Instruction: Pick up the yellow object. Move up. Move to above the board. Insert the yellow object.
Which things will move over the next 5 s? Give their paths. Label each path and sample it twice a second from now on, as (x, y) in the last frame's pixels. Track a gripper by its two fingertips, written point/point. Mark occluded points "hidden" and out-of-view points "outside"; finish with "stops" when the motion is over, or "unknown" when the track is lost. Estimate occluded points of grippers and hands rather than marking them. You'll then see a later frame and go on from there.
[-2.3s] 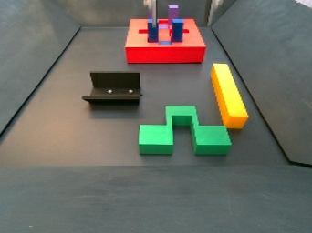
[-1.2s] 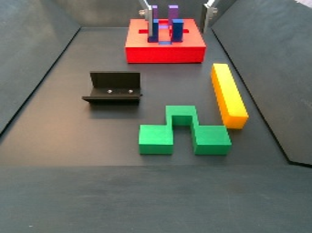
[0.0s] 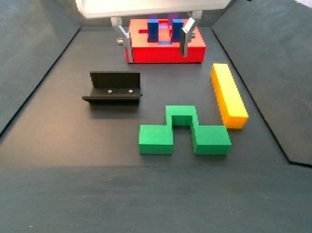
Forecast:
gripper: (131, 58)/(179, 54) (132, 61)/(181, 56) (144, 75)/(189, 70) (159, 71)/(199, 66) (181, 68)/(218, 64) (204, 68)/(243, 67) (203, 75)/(241, 76) (207, 80)/(244, 81) (204, 82)/(240, 84) (203, 85)/(237, 86) (203, 91)/(237, 92)

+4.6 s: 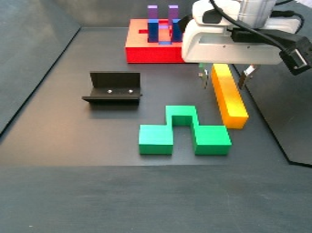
yellow rectangular bar: (229, 95) (229, 95) (226, 94) (227, 93) (229, 93) (234, 81) (253, 34) hidden hidden hidden hidden
gripper: (203, 86)/(238, 87) (203, 91)/(237, 92) (214, 91)/(229, 91) (215, 89)/(230, 90) (218, 89)/(233, 90) (219, 79)/(235, 80) (235, 32)/(255, 33) outside outside outside outside

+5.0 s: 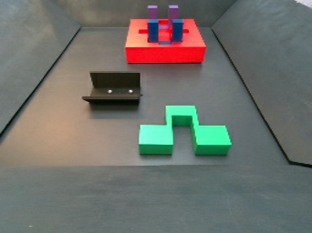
yellow rectangular bar: hidden hidden (164, 2) (161, 2) (161, 4) (163, 8) (163, 12) (162, 17) (163, 21) (164, 25) (165, 27)
gripper: outside outside outside outside outside (157, 5)/(169, 5) (159, 9)/(171, 9) (155, 15)/(166, 14) (157, 19)/(168, 19) (158, 25)/(169, 25) (157, 26)/(169, 26)

